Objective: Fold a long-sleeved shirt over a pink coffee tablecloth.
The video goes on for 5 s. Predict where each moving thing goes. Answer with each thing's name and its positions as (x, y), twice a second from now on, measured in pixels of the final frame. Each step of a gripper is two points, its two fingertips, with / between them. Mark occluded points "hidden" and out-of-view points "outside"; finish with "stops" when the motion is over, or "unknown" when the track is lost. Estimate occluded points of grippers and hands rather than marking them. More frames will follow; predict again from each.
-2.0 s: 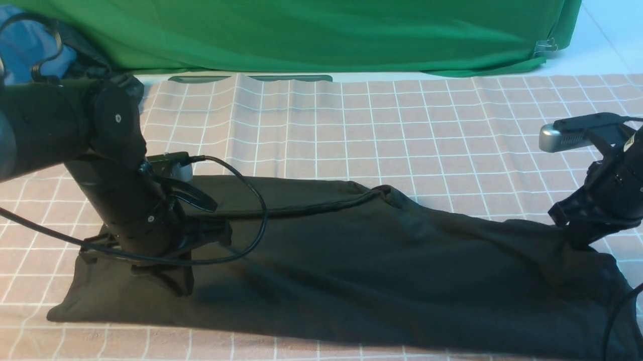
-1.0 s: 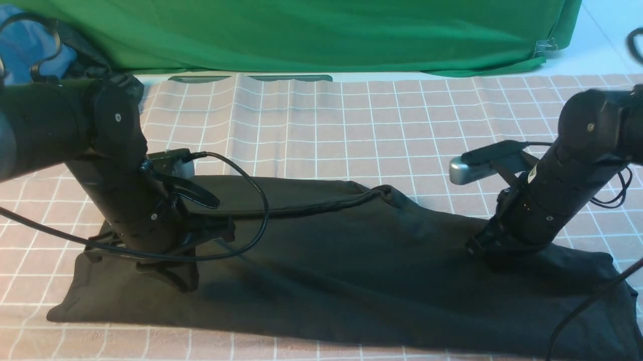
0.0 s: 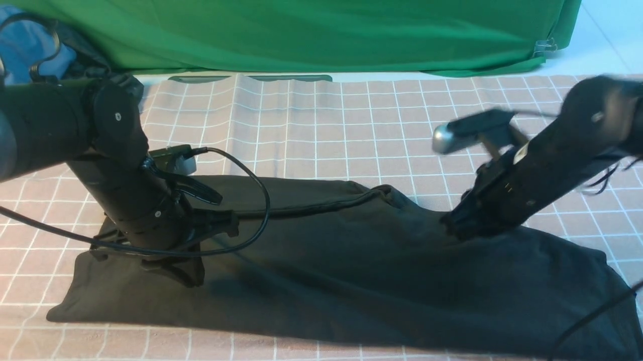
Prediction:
dark long-sleeved shirt: (340, 267) (338, 261) (338, 257) (338, 257) (338, 257) (338, 257) (338, 257) (338, 257) (338, 257) (334, 258) (328, 261)
robot's left gripper: (197, 278)/(198, 278) (216, 248)/(217, 248) (231, 223)/(232, 223) (233, 189)/(234, 189) (204, 157)/(205, 156) (155, 241)/(157, 240) (100, 235)/(101, 234) (109, 273)/(110, 273) (85, 254)/(126, 233) (104, 272)/(122, 263) (60, 280)/(64, 278)
robot's right gripper: (458, 231)/(460, 231) (469, 228)/(471, 227) (490, 167)/(492, 166) (508, 149)/(511, 148) (511, 174)/(513, 173) (523, 193)/(525, 192) outside outside outside outside (598, 238)/(604, 236)

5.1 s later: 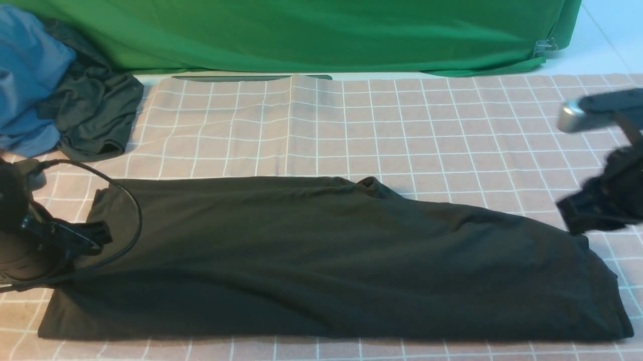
dark long-sleeved shirt: (327, 262) (325, 262) (325, 262) (325, 262) (325, 262) (331, 263) (356, 262) (368, 252) (323, 246) (294, 253) (283, 257)
robot's left gripper: (59, 278)/(63, 277) (24, 283)/(51, 277) (125, 283)/(130, 281) (119, 261)/(123, 259) (87, 216)/(91, 214) (79, 219)/(83, 217) (79, 222)/(84, 220) (79, 218)/(84, 216) (90, 213)/(94, 211) stops
robot's right gripper: (569, 225)/(578, 223) (467, 224)/(474, 223) (451, 210)/(454, 209) (548, 184)/(551, 183) (578, 257)/(622, 257) (578, 274)/(596, 274) outside (609, 138)/(620, 140) (391, 107)/(401, 110) (249, 145)/(259, 148) (174, 200)/(185, 201)

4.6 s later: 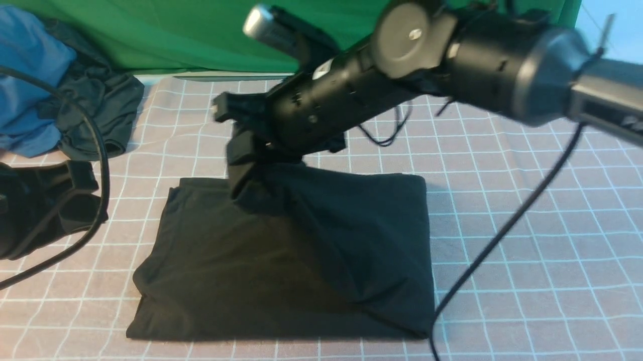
robot's left gripper: (94, 212)/(98, 210) (94, 211)/(98, 209) (92, 211)/(96, 209) (144, 192)/(147, 190) (218, 266)/(222, 265) (188, 296)/(192, 295) (167, 287)/(171, 286) (155, 295)/(159, 294) (213, 283)/(217, 282) (198, 283)/(202, 282) (162, 193)/(166, 191)
robot's right gripper: (228, 150)/(238, 152) (166, 203)/(178, 205) (155, 189)/(180, 192) (321, 107)/(323, 106) (380, 229)/(383, 228) (359, 302)/(361, 300) (361, 302)/(363, 301) (363, 306)/(365, 305) (361, 300)/(363, 299) (365, 302)/(367, 301) (367, 274)/(369, 273)

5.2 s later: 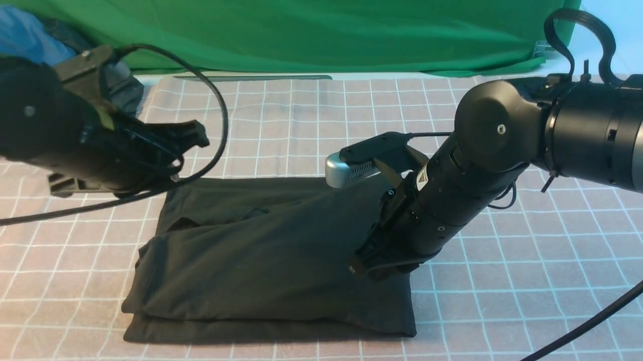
robot's left gripper: (170, 179)/(174, 177) (207, 219)/(211, 218) (193, 255)/(197, 254) (68, 181)/(72, 180) (30, 251)/(34, 250) (36, 213)/(39, 211) (24, 211)/(28, 209) (11, 196)/(15, 195) (23, 299)/(27, 298) (30, 311)/(35, 310) (31, 311)/(35, 310)
robot's right gripper: (369, 272)/(372, 271) (376, 272)/(378, 270) (391, 235)/(393, 233) outside outside outside outside outside outside outside outside

